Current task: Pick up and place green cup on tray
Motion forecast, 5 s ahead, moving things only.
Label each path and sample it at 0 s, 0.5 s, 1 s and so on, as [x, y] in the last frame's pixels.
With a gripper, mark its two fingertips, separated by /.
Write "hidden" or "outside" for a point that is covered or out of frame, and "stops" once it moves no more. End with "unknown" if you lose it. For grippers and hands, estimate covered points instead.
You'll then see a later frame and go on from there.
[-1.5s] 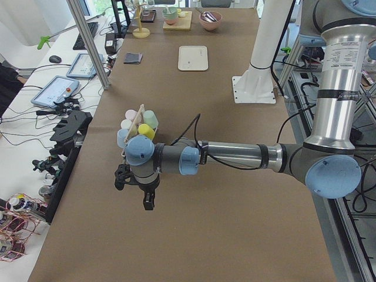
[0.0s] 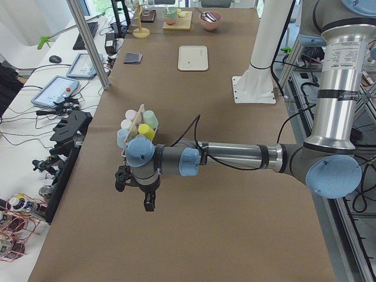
robot's left gripper: [153, 207]/[155, 185] [153, 206]/[155, 185] [152, 206]/[155, 185] [152, 206]/[155, 185] [152, 206]/[154, 185] [150, 205]/[153, 183] [142, 179]/[142, 159] [153, 139]/[150, 122] [163, 108]/[162, 94] [171, 97]/[174, 85] [177, 97]/[188, 90]
robot's right gripper: [187, 0]/outside outside outside [186, 2]/outside [184, 14]/[185, 10] [185, 29]/[186, 25] [189, 41]/[189, 38] [192, 47]/[192, 44] [193, 48]/[192, 46] stops

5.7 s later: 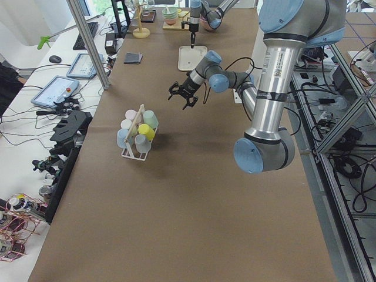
cream tray: [193, 58] [194, 59] [191, 63] [186, 67] [183, 72] [181, 77] [179, 82] [179, 86] [181, 88] stops
robot's left gripper: [169, 100]/[182, 109] [164, 106]/[173, 119] [164, 107]/[170, 120] [163, 110]/[168, 123] [160, 109]/[165, 121] [157, 110]/[162, 123] [154, 113]/[159, 125] [149, 115]/[154, 127] [144, 115]/[149, 127] [141, 115]/[145, 126] [140, 115]/[144, 126]
robot's right gripper: [193, 48]/[193, 48] [193, 48]/[193, 48] [193, 48]/[193, 48] [186, 51]/[186, 51] [183, 58]/[183, 58] [178, 65]/[178, 65] [176, 70]/[176, 70] [178, 72]/[178, 72] [180, 74]/[180, 73] stops

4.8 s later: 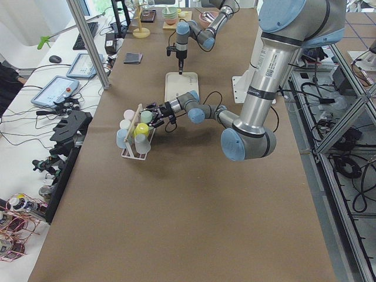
green cup: [146, 118] [146, 118] [145, 116] [144, 114] [145, 114] [146, 113] [148, 113] [149, 110] [151, 108] [154, 100] [158, 91]
robot's left gripper: [140, 115]/[144, 126] [140, 116]/[144, 127] [139, 116]/[142, 125] [137, 112]/[140, 120] [137, 110]/[139, 119] [140, 113]/[142, 121] [142, 113]/[144, 121] [144, 112]/[145, 120] [146, 108]/[147, 117] [148, 96]/[148, 106] [151, 84]/[152, 96]
robot's right gripper: [181, 74]/[181, 74] [181, 75]/[181, 74] [181, 74]/[181, 74] [181, 74]/[181, 73] [177, 68]/[177, 66] [169, 51]/[170, 47] [166, 30]/[168, 24] [180, 13]/[181, 7] [192, 6]/[193, 0] stops

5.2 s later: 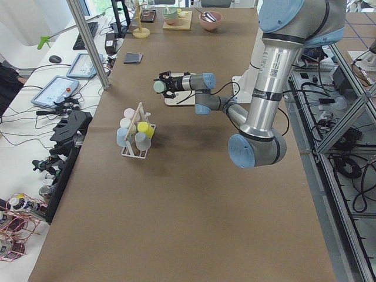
green cup: [160, 87] [164, 80] [168, 73] [171, 72] [175, 75] [178, 78] stops
robot's left gripper: [155, 81]/[157, 92] [160, 77]/[168, 82] [163, 74]/[172, 75] [168, 71]/[176, 70] [175, 74]/[183, 71] [175, 77]/[183, 74] stops

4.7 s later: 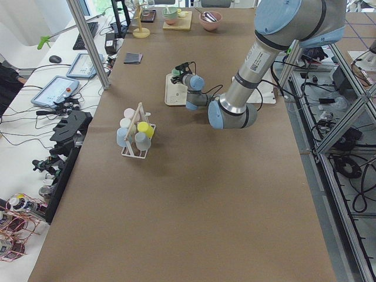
robot's left gripper: [173, 78]/[182, 74] [173, 78]/[182, 74] [172, 77]/[183, 73] [172, 71]/[184, 66] [167, 54]/[179, 50] [158, 44]/[169, 40] [133, 58]/[144, 54] [115, 89]/[125, 80] [119, 129]/[127, 115] [147, 177]/[152, 159] [160, 197]/[164, 178]

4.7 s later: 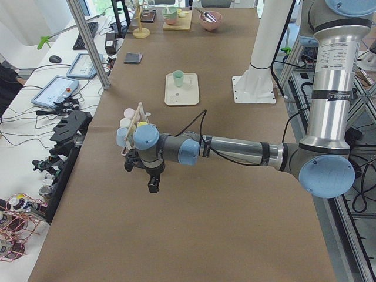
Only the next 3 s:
robot's left gripper: [157, 189]/[162, 171] [160, 201]/[163, 180] [159, 212]/[164, 190] [160, 216]/[164, 193] stops

